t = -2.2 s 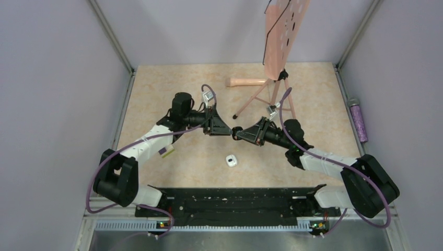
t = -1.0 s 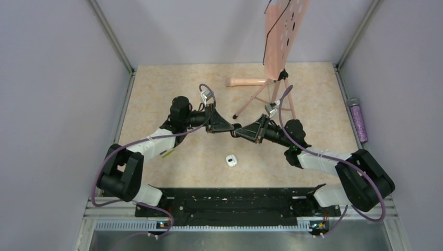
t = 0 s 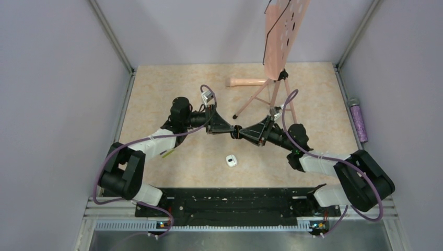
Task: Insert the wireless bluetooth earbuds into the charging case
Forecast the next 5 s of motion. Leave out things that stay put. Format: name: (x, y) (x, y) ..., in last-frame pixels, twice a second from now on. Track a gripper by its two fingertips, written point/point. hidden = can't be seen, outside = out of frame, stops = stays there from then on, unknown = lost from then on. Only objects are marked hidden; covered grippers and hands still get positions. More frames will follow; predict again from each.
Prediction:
black earbud charging case: (236, 132) (236, 133) (235, 134) (235, 134) (242, 133) (251, 132) (262, 134) (262, 135) (263, 134) (264, 133) (262, 131)
robot's left gripper: (233, 130)/(234, 129) (233, 131)/(234, 130) (233, 131)/(234, 130) (233, 131)/(234, 130) (233, 133)/(235, 127) (227, 129)/(236, 125) (230, 134)/(244, 136) (241, 131)/(256, 137) (246, 132)/(261, 139) (243, 129)/(259, 136) (239, 126)/(257, 131)
robot's right gripper: (241, 130)/(241, 133) (244, 131)/(245, 136) (239, 131)/(240, 134) (238, 131)/(238, 132) (240, 134)/(240, 135) (252, 128)/(253, 130) (264, 132)/(265, 136) (264, 134)/(264, 137) (264, 133)/(265, 137) stops

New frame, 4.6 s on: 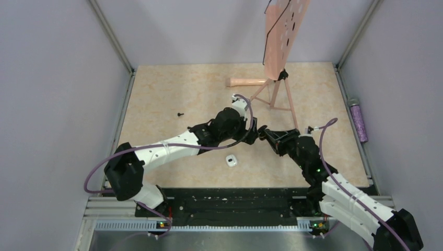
black earbud charging case: (262, 132) (262, 130) (262, 128) (262, 127) (262, 126) (261, 126) (259, 127) stops
robot's left gripper: (242, 128)/(258, 134) (239, 127)/(256, 130) (237, 137)/(251, 132) (252, 138)/(260, 135) (257, 137)/(262, 134) (255, 137)/(261, 133) (251, 136)/(258, 132) (254, 136)/(258, 131) (253, 136)/(258, 130) (249, 138)/(254, 131) (250, 142)/(256, 136)
robot's right gripper: (266, 132)/(266, 135) (266, 131)/(266, 134) (267, 128)/(267, 131) (267, 126)/(266, 129) (266, 126)/(265, 129) (265, 130)/(264, 134) (261, 130)/(260, 134) (260, 126)/(259, 129) stops

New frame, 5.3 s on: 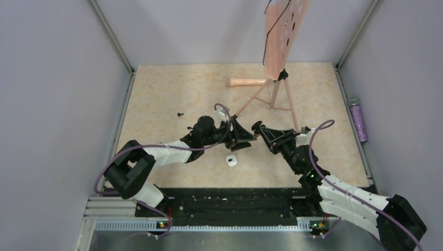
black earbud charging case: (257, 128) (253, 131) (253, 130) (254, 129) (254, 131) (254, 134) stops
robot's left gripper: (251, 144)/(256, 138) (251, 142)/(256, 137) (253, 139)/(256, 135) (253, 139)/(255, 137) (248, 143)/(254, 136) (242, 132)/(250, 130) (245, 137)/(252, 137) (243, 132)/(254, 138) (243, 134)/(251, 138) (245, 133)/(251, 137) (247, 134)/(250, 135)
robot's right gripper: (262, 128)/(262, 130) (258, 130)/(258, 133) (258, 129)/(258, 131) (258, 129)/(258, 131) (258, 130)/(259, 132) (258, 134)/(258, 136) stops

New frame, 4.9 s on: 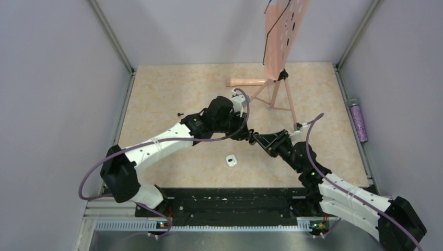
black earbud charging case: (253, 137) (252, 138) (251, 141) (247, 148) (245, 153) stops
robot's left gripper: (247, 134)/(250, 135) (247, 134)/(249, 135) (247, 136)/(249, 138) (247, 141)/(247, 144) (246, 147)/(245, 149) stops
robot's right gripper: (256, 135)/(257, 137) (255, 131)/(259, 138) (269, 132)/(278, 134) (258, 143)/(266, 136) (253, 149)/(258, 140) (249, 147)/(252, 142) (248, 147)/(250, 143) stops

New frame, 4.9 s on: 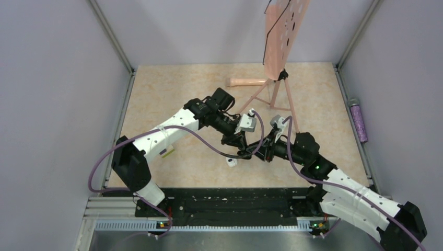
black earbud charging case: (244, 153) (244, 153) (245, 153) (250, 146) (255, 140) (254, 137) (253, 134) stops
robot's left gripper: (246, 146)/(245, 148) (245, 146)/(244, 148) (247, 129)/(244, 150) (239, 120)/(242, 140) (216, 117)/(229, 114) (223, 126)/(233, 116) (236, 135)/(248, 123) (242, 136)/(250, 126) (246, 138)/(254, 128) (249, 136)/(255, 128) (251, 135)/(254, 130)
robot's right gripper: (248, 147)/(249, 145) (247, 147)/(248, 146) (249, 146)/(249, 146) (255, 141)/(256, 140) (262, 136)/(263, 136) (261, 131)/(262, 132) stops

